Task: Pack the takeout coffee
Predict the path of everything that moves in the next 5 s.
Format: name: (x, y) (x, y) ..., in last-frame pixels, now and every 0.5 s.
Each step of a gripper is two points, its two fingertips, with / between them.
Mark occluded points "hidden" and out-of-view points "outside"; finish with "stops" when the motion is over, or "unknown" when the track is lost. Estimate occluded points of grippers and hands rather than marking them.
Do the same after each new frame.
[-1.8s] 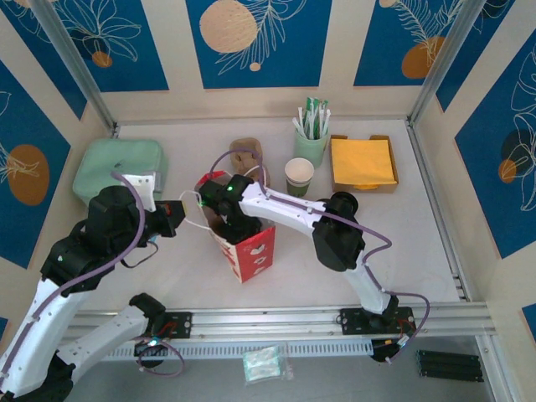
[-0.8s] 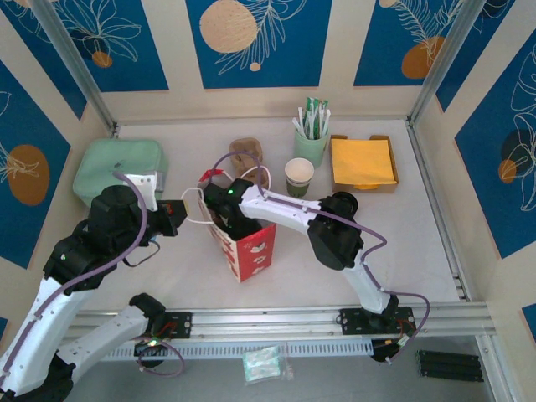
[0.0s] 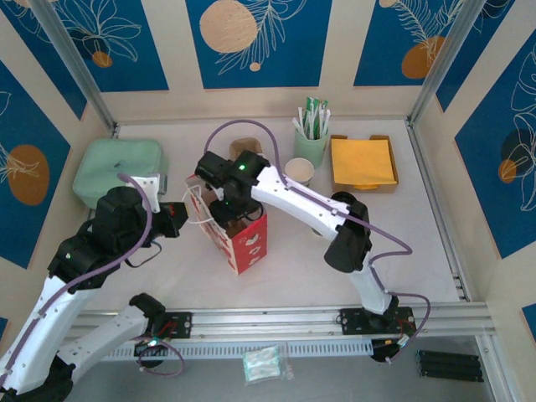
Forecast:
robot's left gripper: (187, 205)/(187, 205) (186, 205)/(187, 205) (186, 205)/(186, 205) (187, 204)/(188, 204) (184, 203)/(190, 203) (173, 192)/(192, 191) (169, 181)/(200, 182) (195, 171)/(224, 173) (245, 171)/(275, 183) (266, 178)/(297, 194) (265, 177)/(297, 193)
robot's right gripper: (223, 225)/(242, 213) (221, 215)/(240, 202) (228, 219)/(247, 204) (230, 218)/(249, 203) (229, 218)/(248, 202) (229, 208)/(250, 193) (257, 190)/(280, 177) (325, 180)/(349, 179) (325, 196)/(347, 197) (317, 206)/(344, 204) (317, 210)/(343, 206)

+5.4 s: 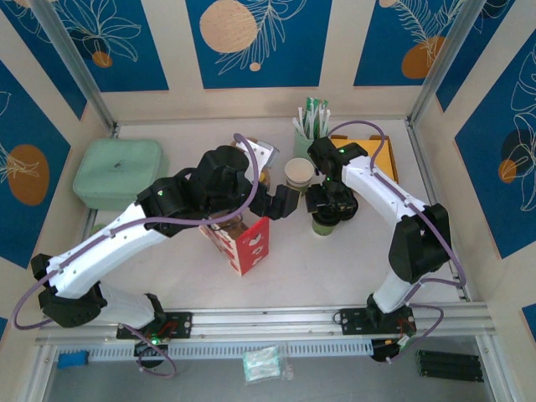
green cup with black lid: (324, 217) (324, 217) (323, 218) (318, 222) (316, 221) (312, 212) (306, 196) (296, 193) (266, 197) (237, 201) (233, 203)
robot's left gripper: (265, 177)/(297, 193) (266, 176)/(297, 192) (266, 176)/(297, 192) (265, 176)/(297, 192) (261, 173)/(293, 189) (238, 167)/(272, 183) (200, 174)/(237, 186) (174, 183)/(211, 189) (162, 189)/(200, 193) (164, 195)/(191, 198) (179, 200)/(184, 200)
robot's right gripper: (317, 210)/(341, 206) (317, 212)/(341, 208) (317, 212)/(338, 209) (311, 217)/(331, 213) (309, 217)/(329, 213) (307, 205)/(327, 200) (304, 191)/(326, 186) (300, 191)/(322, 182) (278, 198)/(298, 186) (240, 197)/(261, 184) (232, 199)/(251, 186)

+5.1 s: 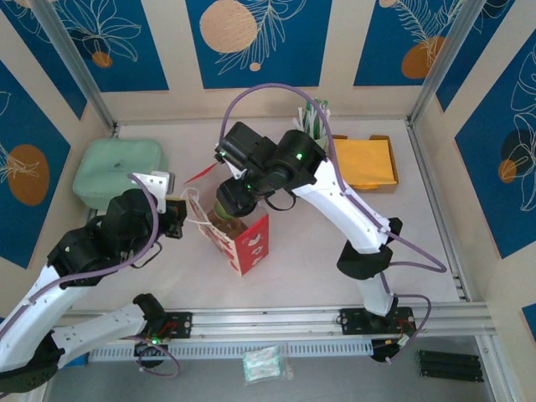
green cup with black lid: (232, 203) (232, 209) (231, 214) (232, 219) (236, 222) (237, 223) (237, 226) (238, 227) (239, 229) (241, 231) (244, 231)
robot's right gripper: (230, 200)/(249, 187) (222, 209)/(240, 196) (220, 213)/(238, 200) (224, 216)/(241, 203) (230, 220)/(247, 206) (231, 222)/(248, 209) (231, 225)/(247, 212) (230, 228)/(246, 215) (236, 235)/(252, 222) (241, 238)/(258, 225) (242, 239)/(258, 227)

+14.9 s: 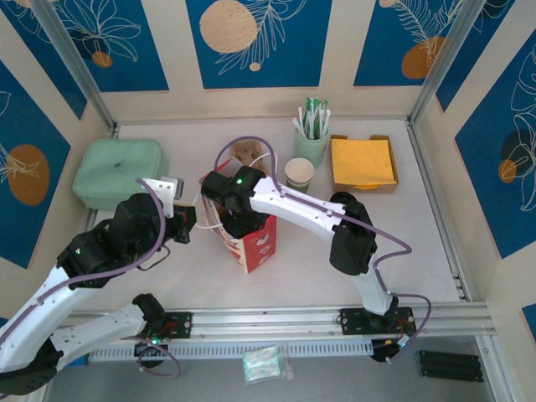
robot's left gripper: (194, 207)/(195, 207) (195, 207)/(195, 207) (195, 207)/(196, 207) (196, 207)/(196, 207) (196, 207)/(196, 207) (196, 207)/(196, 207) (196, 207)/(196, 207) (195, 205)/(198, 205) (188, 199)/(201, 201) (183, 189)/(203, 192) (194, 173)/(217, 178)
robot's right gripper: (237, 238)/(261, 222) (234, 237)/(259, 221) (231, 233)/(258, 216) (229, 228)/(256, 211) (229, 225)/(256, 208) (230, 222)/(255, 205) (232, 225)/(257, 207) (234, 229)/(258, 210) (231, 225)/(256, 206) (235, 219)/(260, 200) (248, 194)/(277, 176)

